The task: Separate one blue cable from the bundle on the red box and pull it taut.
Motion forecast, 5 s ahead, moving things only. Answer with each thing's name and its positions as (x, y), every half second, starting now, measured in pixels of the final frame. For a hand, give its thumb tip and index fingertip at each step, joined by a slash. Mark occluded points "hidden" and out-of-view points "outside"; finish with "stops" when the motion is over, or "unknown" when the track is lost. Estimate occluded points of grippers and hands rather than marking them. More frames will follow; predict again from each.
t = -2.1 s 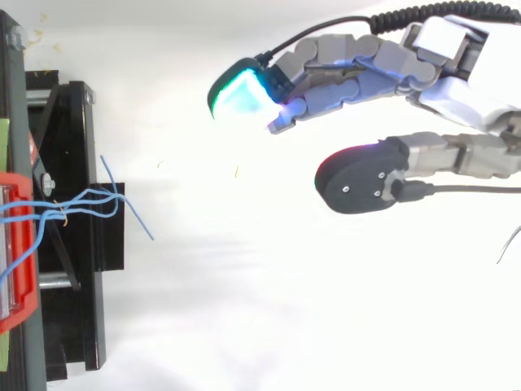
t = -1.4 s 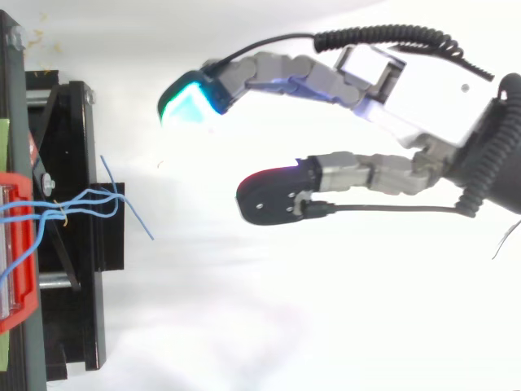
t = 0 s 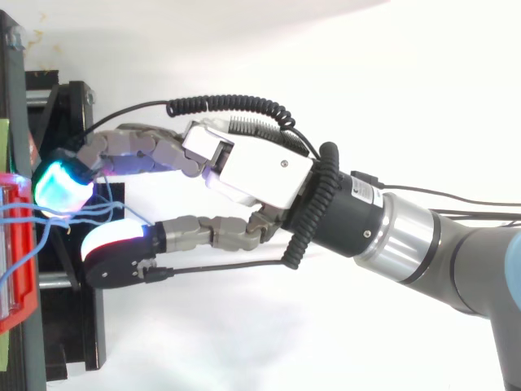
blue cable: (77, 211) (85, 231) (88, 242) (91, 250) (98, 237) (108, 228) (125, 237) (133, 230) (134, 213) (134, 194) (137, 191)
blue cable: (70, 218) (74, 238) (78, 256) (81, 273) (86, 271) (87, 266) (76, 247) (84, 240) (91, 238) (96, 237) (99, 237)
blue cable: (50, 224) (61, 240) (67, 255) (73, 270) (83, 285) (92, 300) (95, 318) (97, 317) (95, 311) (91, 305) (90, 303)
robot hand with glowing fingertips: (84, 248)/(51, 214) (77, 273)/(64, 245) (87, 285)/(79, 268) (102, 295)/(96, 288) (127, 299)/(118, 287) (152, 306)/(140, 290) (177, 320)/(158, 303) (188, 320)/(172, 306) (179, 278)/(174, 279) (166, 227)/(174, 247) (163, 200)/(176, 225)

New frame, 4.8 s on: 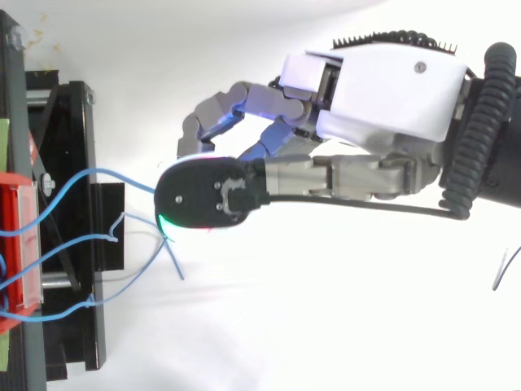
blue cable: (134, 182) (141, 204) (148, 225) (154, 221) (155, 224) (150, 259) (152, 263) (154, 261) (155, 261) (155, 259) (155, 256)
robot hand with glowing fingertips: (158, 195)/(173, 228) (172, 207)/(179, 221) (185, 219)/(185, 215) (191, 211)/(197, 212) (200, 223)/(205, 217) (207, 258)/(215, 246) (210, 271)/(220, 259) (213, 267)/(227, 259) (217, 260)/(233, 256) (219, 255)/(235, 252) (222, 250)/(237, 247)

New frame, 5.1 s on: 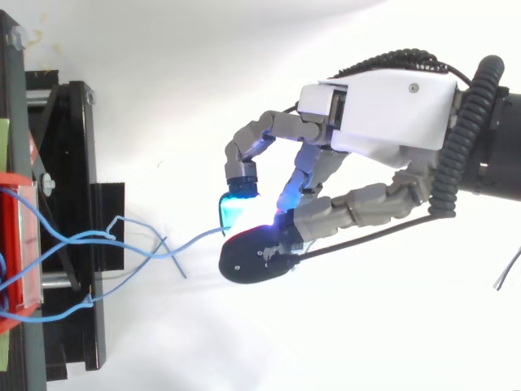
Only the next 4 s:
blue cable: (155, 256) (134, 274) (129, 273) stops
robot hand with glowing fingertips: (222, 249)/(237, 246) (201, 260)/(205, 257) (185, 273)/(181, 269) (186, 278)/(173, 273) stops

